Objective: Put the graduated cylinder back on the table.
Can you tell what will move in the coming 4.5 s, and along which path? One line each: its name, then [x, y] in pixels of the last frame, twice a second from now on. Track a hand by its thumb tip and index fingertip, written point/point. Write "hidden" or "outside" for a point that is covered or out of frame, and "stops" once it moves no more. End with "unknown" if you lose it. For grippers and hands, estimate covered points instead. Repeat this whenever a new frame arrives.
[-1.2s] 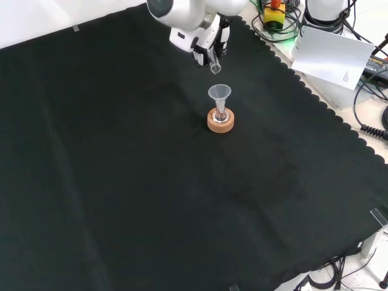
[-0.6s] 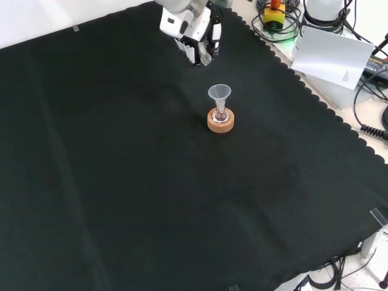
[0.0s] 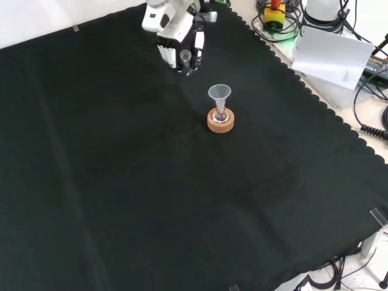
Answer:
clear graduated cylinder: [187, 61] [170, 74] [153, 87] [150, 96] [145, 100] [141, 101] stops
white and black robot hand: [195, 67]/[180, 70] [178, 81]/[163, 84] [161, 95]/[147, 98] [158, 104]/[145, 109] [153, 107]/[140, 112] [149, 108]/[135, 113] [151, 108]/[136, 114] [153, 104]/[134, 112] [150, 90]/[119, 98] [146, 68]/[106, 71]

